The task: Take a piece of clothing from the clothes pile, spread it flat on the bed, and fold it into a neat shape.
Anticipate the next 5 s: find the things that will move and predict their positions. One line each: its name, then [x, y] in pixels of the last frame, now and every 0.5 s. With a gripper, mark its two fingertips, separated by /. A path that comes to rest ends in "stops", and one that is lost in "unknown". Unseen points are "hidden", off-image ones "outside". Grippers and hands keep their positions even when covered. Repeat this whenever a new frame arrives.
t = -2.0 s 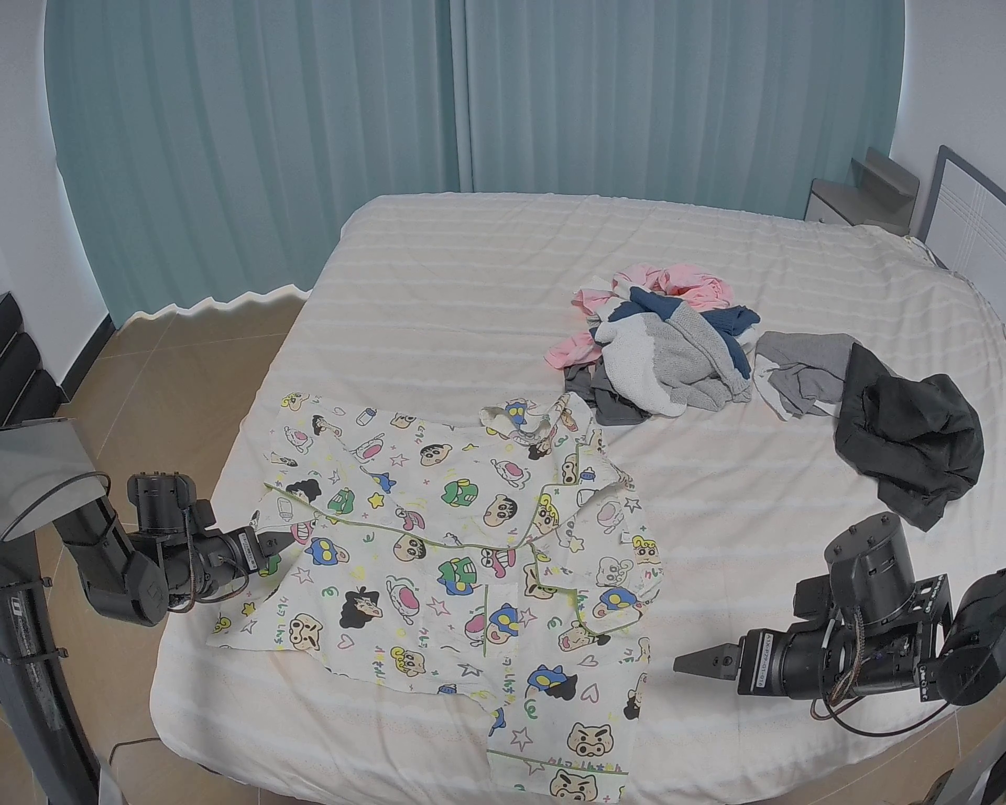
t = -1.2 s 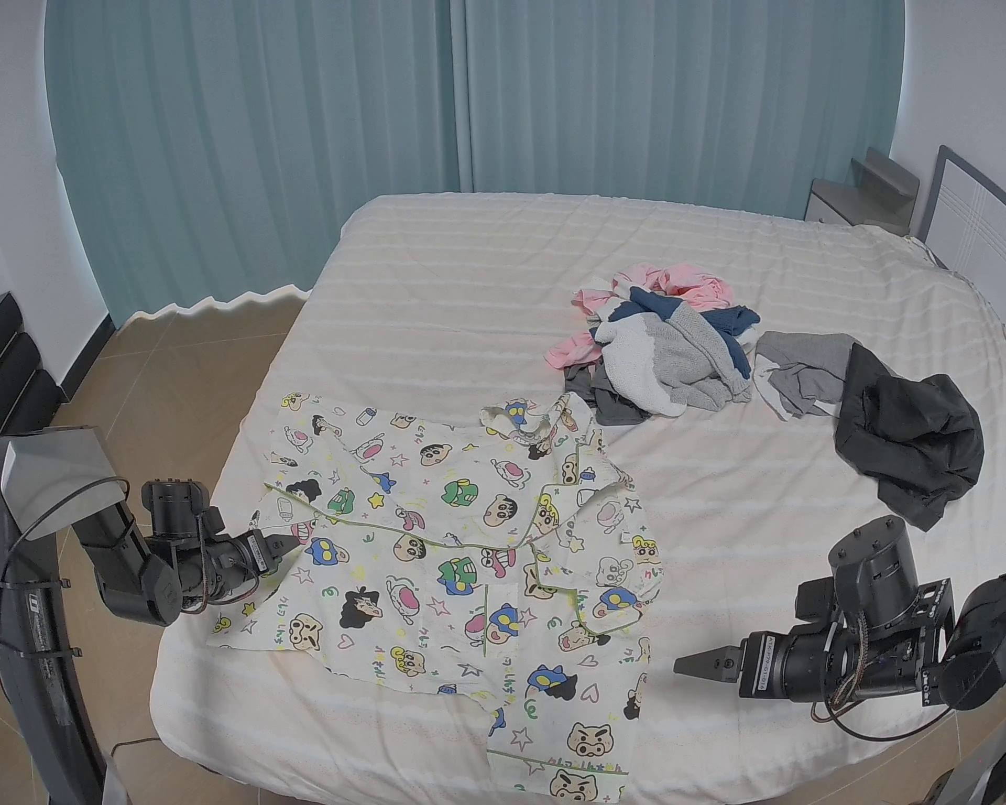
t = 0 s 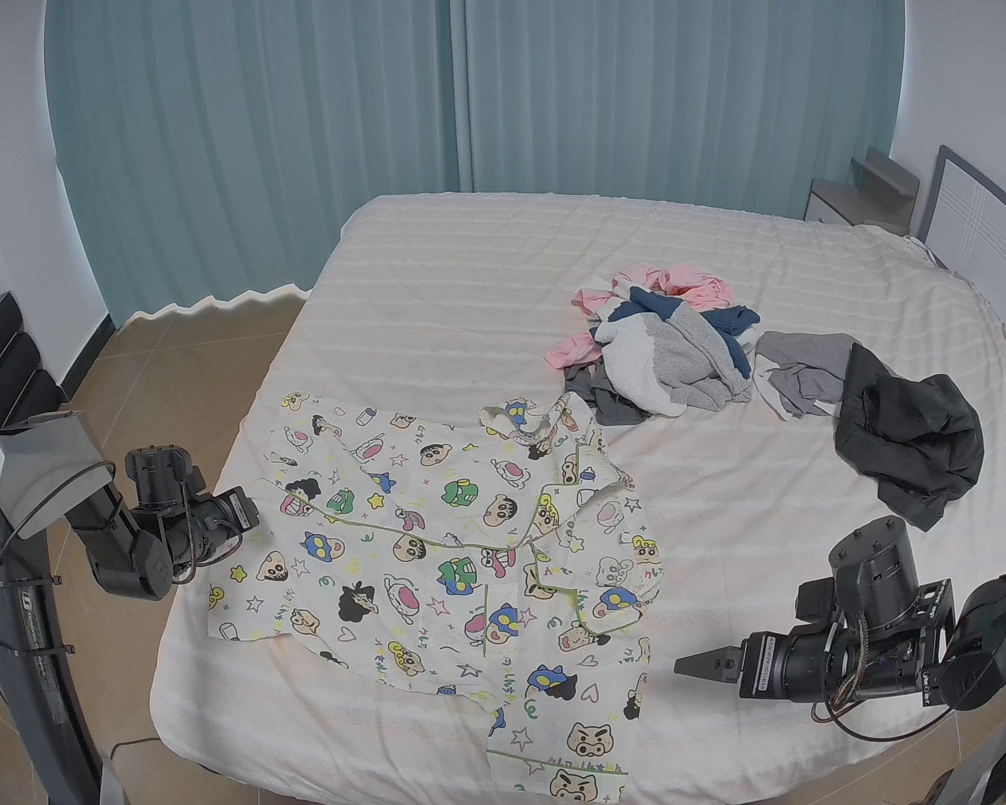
robot's left gripper: [243, 503]/[245, 502] [222, 502]/[237, 495] [200, 562]/[244, 539] [199, 616]/[244, 597] [211, 627]/[250, 610] [235, 629]/[238, 628] [227, 628]/[229, 627] [226, 630]/[229, 629] [215, 640]/[217, 639] [209, 665]/[211, 664] [205, 678]/[207, 677]
robot's right gripper: [677, 656]/[743, 666] [677, 658]/[742, 668] [670, 669]/[737, 678] [667, 681]/[734, 688] [649, 668]/[715, 680] [607, 682]/[674, 692] [569, 702]/[639, 706] [608, 699]/[611, 699] [633, 711]/[635, 711] [652, 732]/[655, 732] [659, 741]/[662, 741]

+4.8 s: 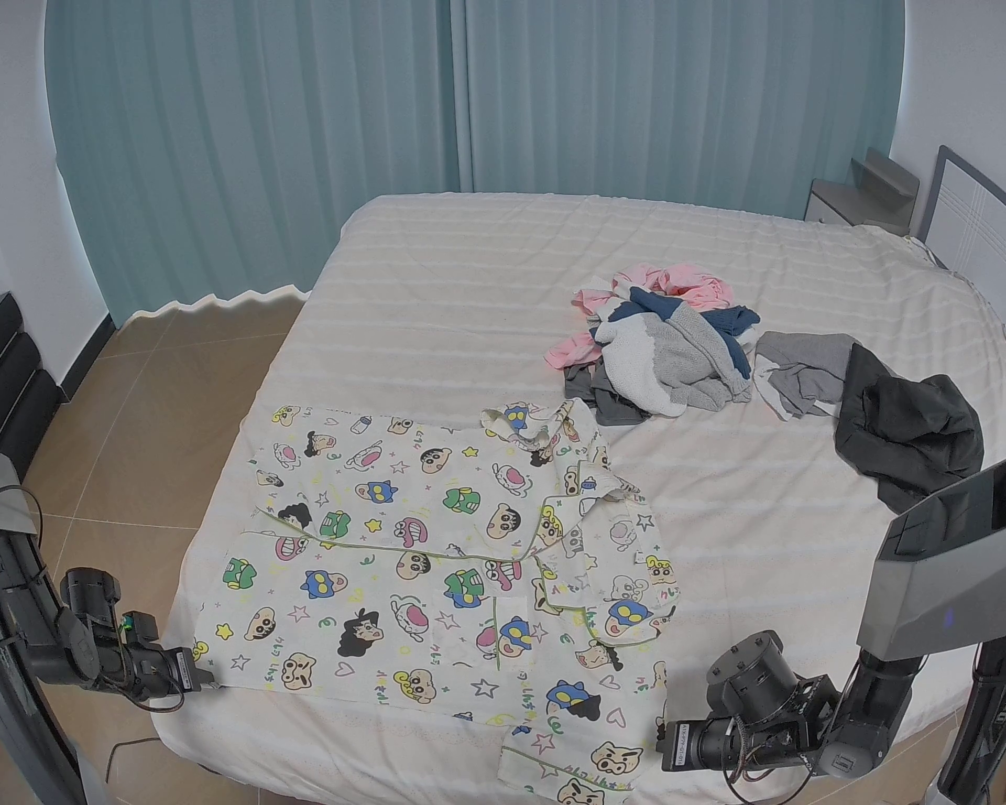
white cartoon-print pajama shirt: [456, 583] [456, 583] [456, 583] [456, 583] [493, 584] [522, 593] [523, 633] [523, 649] stops
robot's left gripper: [206, 676]/[208, 676] [199, 689]/[217, 686] [176, 673]/[218, 662] [169, 665]/[209, 652] [168, 663]/[207, 650] [170, 659]/[206, 644] [170, 660]/[207, 645] [173, 667]/[210, 653] [169, 672]/[204, 657] [163, 668]/[198, 652] [161, 669]/[196, 652]
robot's right gripper: [658, 740]/[660, 740] [651, 741]/[678, 741] [645, 720]/[713, 722] [660, 708]/[725, 713] [660, 707]/[725, 712] [658, 705]/[723, 710] [653, 607]/[713, 630] [608, 466]/[659, 512] [560, 470]/[613, 513] [557, 460]/[610, 497] [571, 379]/[619, 417]

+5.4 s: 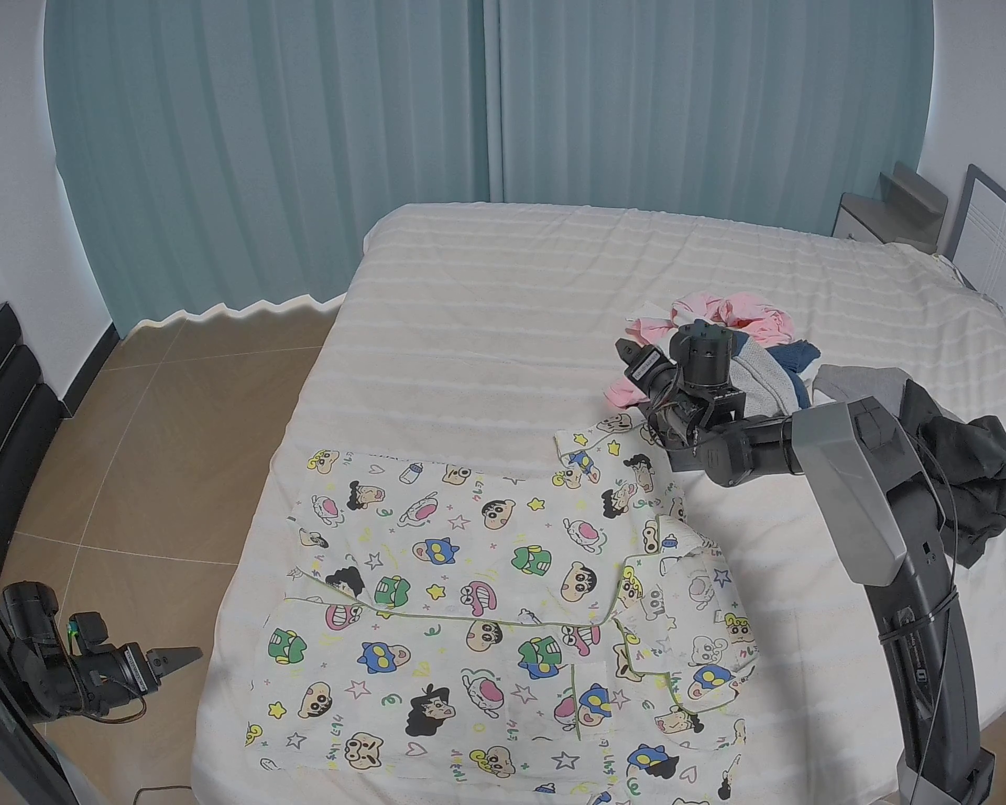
white cartoon-print pajama shirt: [523, 645] [524, 631] [522, 585] [520, 547] stops
robot's left gripper: [161, 669]/[196, 652] [167, 674]/[200, 657] [176, 680]/[209, 663] [212, 689]/[248, 662] [277, 658]/[324, 611] [284, 656]/[331, 608] [288, 643]/[328, 598] [305, 631]/[307, 629] [298, 624]/[300, 622] stops
robot's right gripper: [623, 337]/[666, 379] [634, 391]/[682, 433] [658, 496]/[715, 532] [711, 643]/[772, 659] [716, 646]/[772, 664] [713, 656]/[769, 672] [705, 669]/[763, 681] [673, 703]/[738, 710] [660, 710]/[726, 709] [641, 713]/[708, 708] [620, 704]/[686, 694]

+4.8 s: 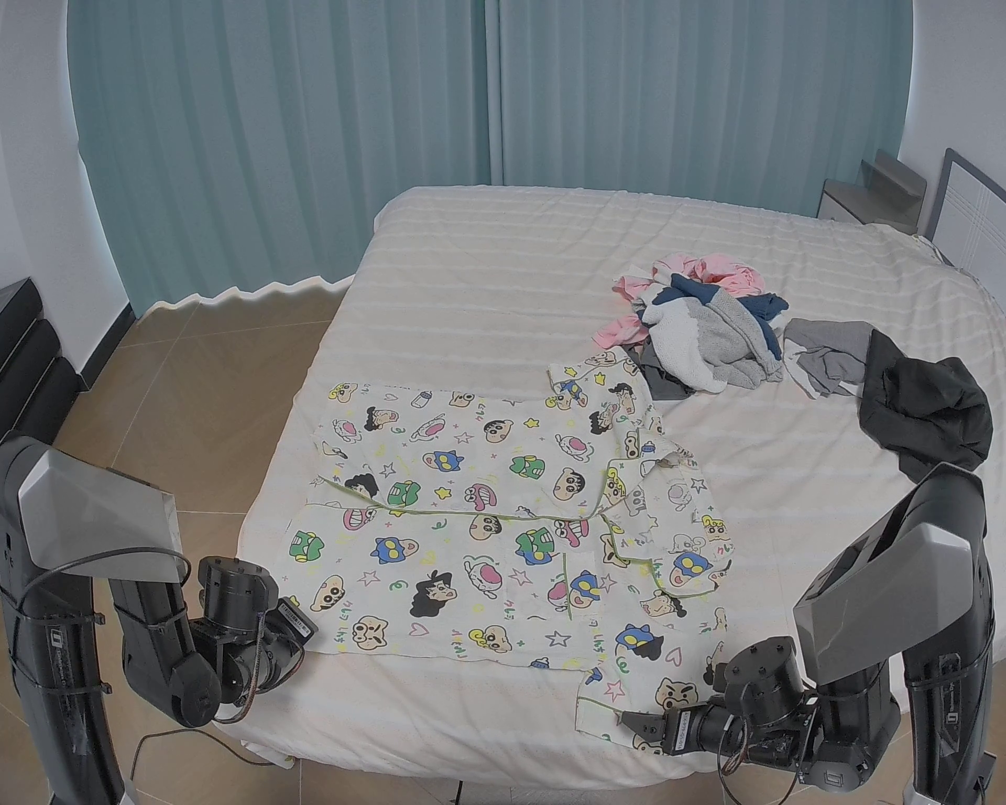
white cartoon-print pajama shirt: [519, 542] [517, 542] [514, 548] [511, 563] [510, 585] [511, 584] [510, 555] [504, 534] [502, 529] stops
robot's left gripper: [297, 628]/[299, 626] [297, 629]/[299, 627] [292, 642]/[294, 640] [285, 668]/[287, 666] [280, 697]/[283, 696] [287, 672]/[289, 671] [298, 590]/[300, 589] [307, 540]/[309, 538] [310, 530]/[312, 529] [309, 525]/[311, 523] [297, 515]/[299, 513]
robot's right gripper: [627, 708]/[693, 700] [646, 702]/[662, 699] [672, 712]/[675, 712] [682, 722]/[685, 721] [685, 765]/[688, 764] [683, 735]/[686, 735] [695, 654]/[698, 654] [676, 568]/[678, 569] [671, 551]/[673, 552] [666, 546]/[707, 561] [683, 542]/[734, 562]

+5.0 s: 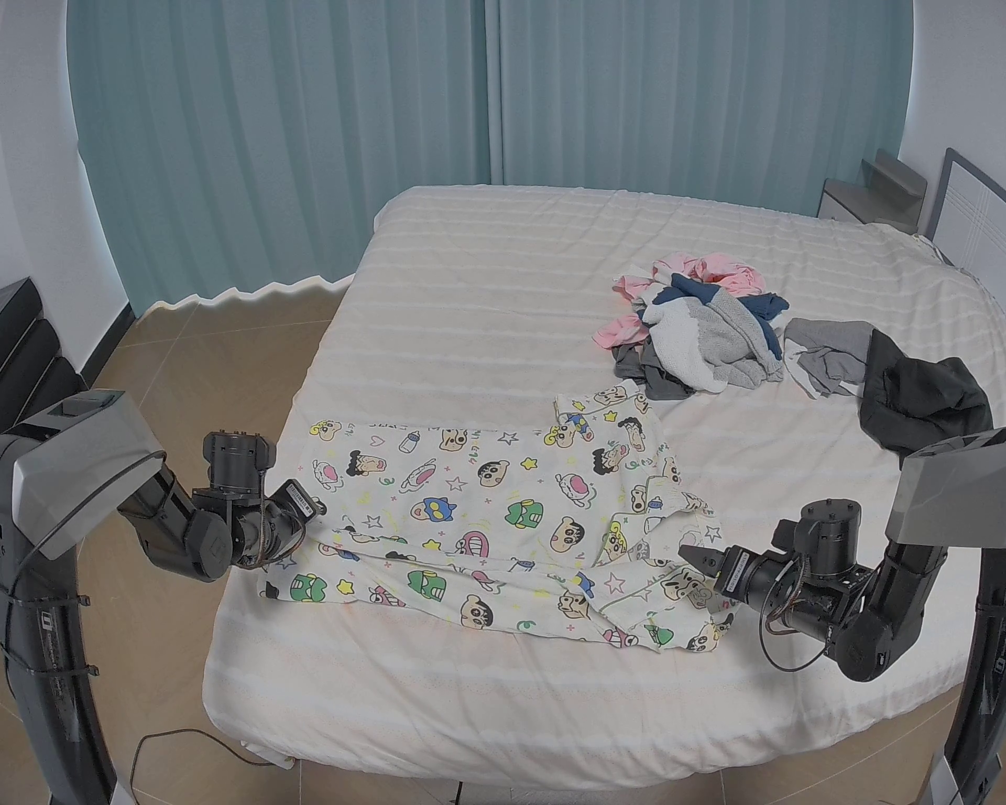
robot's left gripper: [297, 515]/[299, 513] [272, 539]/[321, 497] [261, 601]/[297, 544] [254, 584]/[272, 531] [254, 646]/[275, 600] [256, 650]/[277, 605] stops
robot's right gripper: [683, 542]/[734, 562] [681, 550]/[731, 573] [641, 565]/[688, 599] [599, 582]/[647, 620] [598, 591]/[648, 629] [606, 586]/[649, 618] [624, 606]/[627, 607] [607, 608]/[610, 609] [585, 618]/[588, 619] [580, 613]/[583, 614] [576, 615]/[579, 617]

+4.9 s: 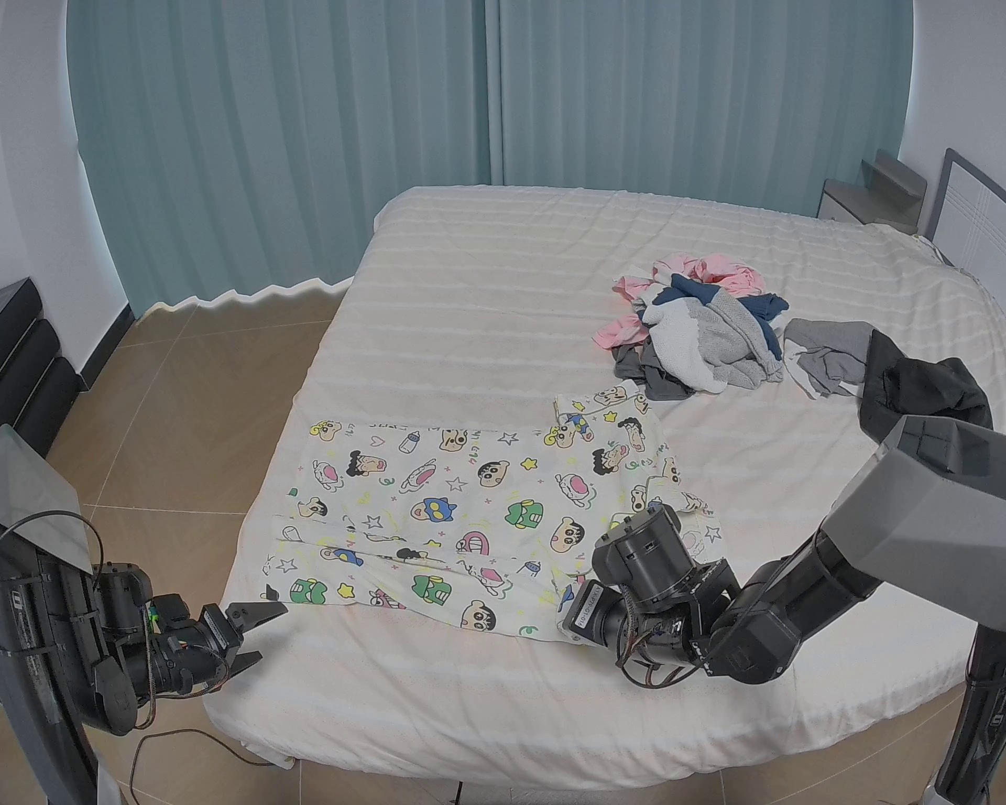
white cartoon-print pajama shirt: [501, 527] [501, 528] [501, 528] [501, 528] [501, 528] [502, 528] [503, 528] [503, 528] [503, 537] [502, 584] [501, 618]
robot's left gripper: [256, 653]/[279, 609] [257, 653]/[279, 609] [257, 653]/[279, 609] [257, 654]/[280, 611] [257, 655]/[281, 612] [257, 655]/[281, 612] [257, 655]/[281, 612] [257, 654]/[281, 612] [254, 648]/[277, 604] [253, 648]/[276, 604] [239, 627]/[274, 595]
robot's right gripper: [577, 614]/[581, 615] [548, 601]/[601, 634] [599, 588]/[664, 635] [639, 562]/[701, 597] [633, 589]/[694, 617] [653, 599]/[668, 606] [670, 616]/[672, 617] [654, 616]/[699, 635] [681, 614]/[740, 641] [691, 600]/[745, 636] [692, 590]/[746, 627]

